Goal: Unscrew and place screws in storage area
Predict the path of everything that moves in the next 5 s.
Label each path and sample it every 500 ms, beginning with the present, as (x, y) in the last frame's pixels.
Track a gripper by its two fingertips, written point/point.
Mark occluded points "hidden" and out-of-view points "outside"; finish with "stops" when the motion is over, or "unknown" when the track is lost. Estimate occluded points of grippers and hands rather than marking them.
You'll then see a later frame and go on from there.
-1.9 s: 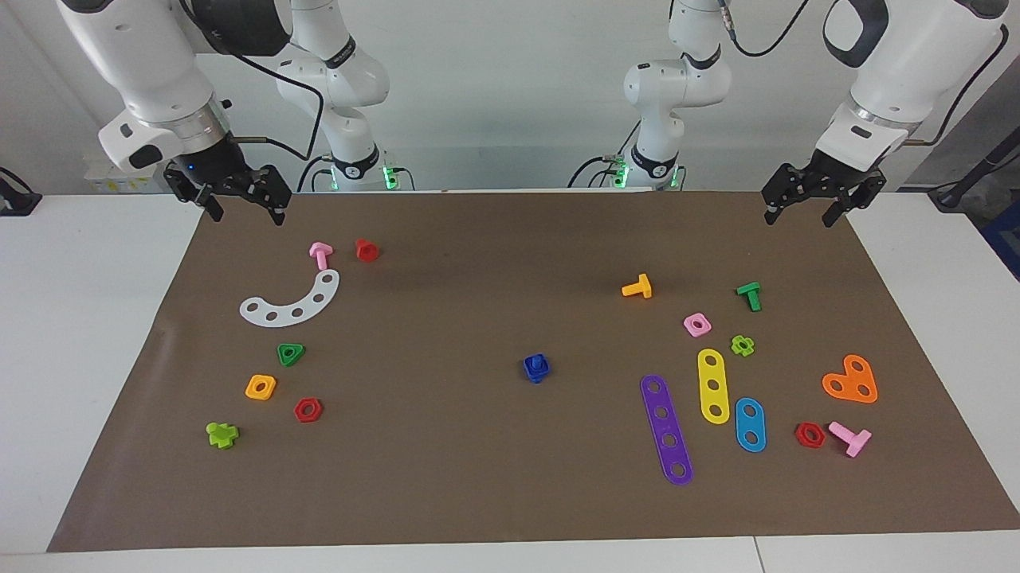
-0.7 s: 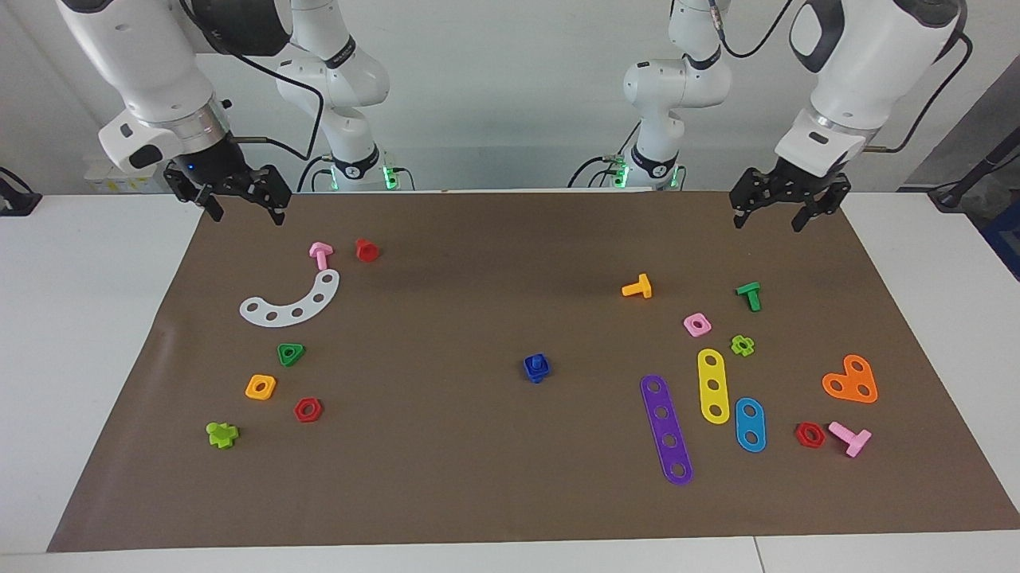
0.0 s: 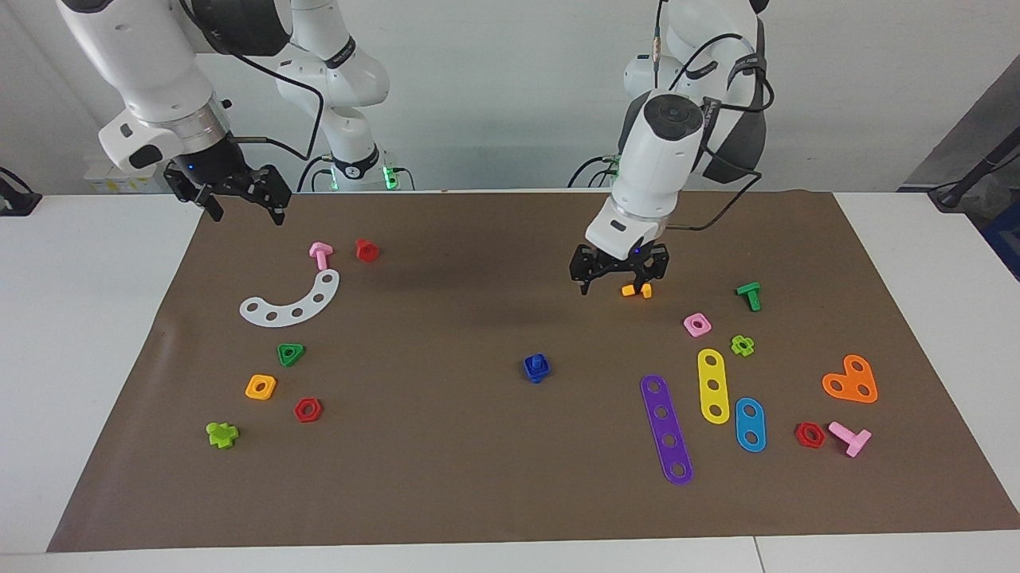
robot's left gripper: (586, 291)/(634, 290) (536, 333)/(581, 329) (527, 358)/(572, 354) (525, 365)/(568, 361) (517, 369)/(557, 366) (521, 372)/(557, 370) (523, 372)/(556, 370) (522, 369)/(554, 367) stops

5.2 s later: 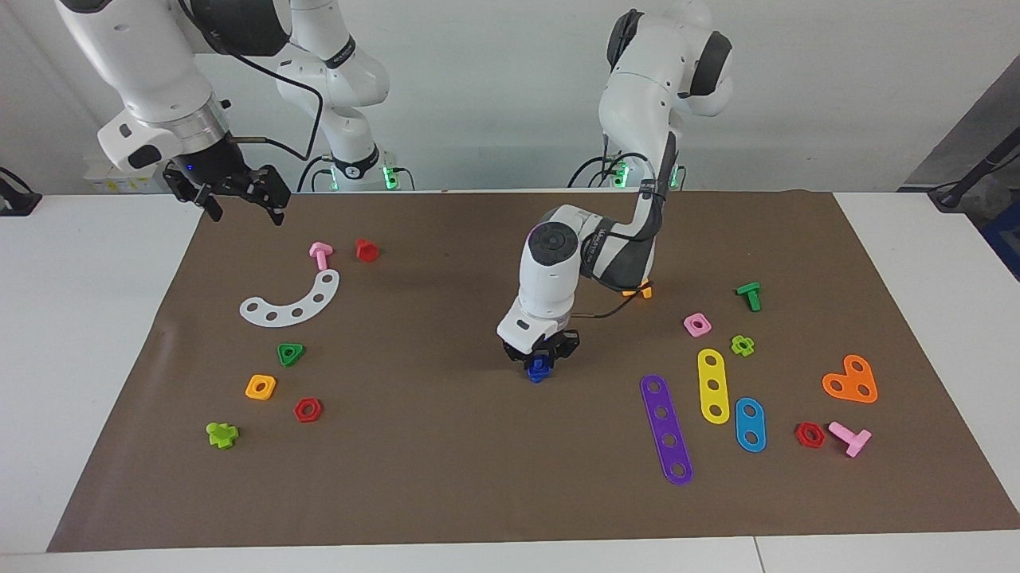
blue square nut: (539, 363) (539, 363) (540, 357) (575, 366) (651, 348) (666, 339) stops
robot's left gripper: (527, 366)/(549, 364) (528, 365)/(549, 364) (530, 358)/(552, 356) (563, 364)/(586, 361) (641, 344)/(664, 345) (656, 336)/(679, 338) (661, 325)/(706, 329) (734, 283)/(781, 283) (779, 231)/(829, 230) (786, 201)/(838, 198) (771, 210)/(823, 207)
robot's right gripper: (220, 216)/(277, 220) (219, 216)/(276, 220) (218, 216)/(276, 220) (217, 220)/(275, 224) (290, 244)/(347, 247) (455, 312)/(505, 320) (516, 345)/(563, 347) (516, 364)/(556, 362) (524, 366)/(548, 364) (526, 367)/(547, 365) (532, 368)/(545, 367)

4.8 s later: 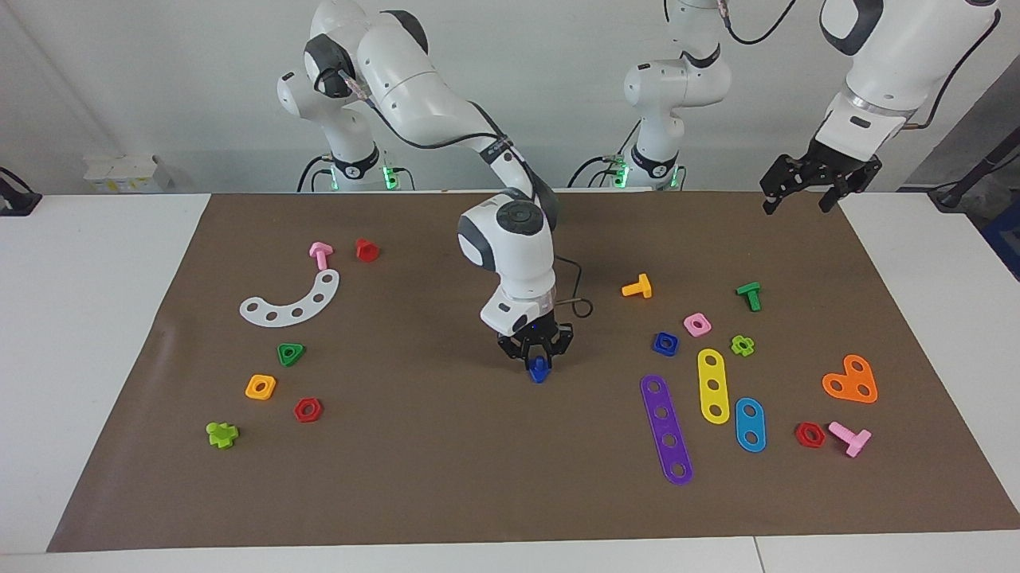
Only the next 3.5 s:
blue triangle-head screw: (539, 371) (537, 370) (460, 363) (348, 361) (328, 364) stops
robot's right gripper: (528, 368)/(549, 366) (534, 367)/(542, 367) (490, 358)/(500, 357) (331, 356)/(341, 356) (323, 363)/(332, 363) (313, 358)/(322, 359) (308, 357)/(333, 357) (257, 301)/(309, 305)

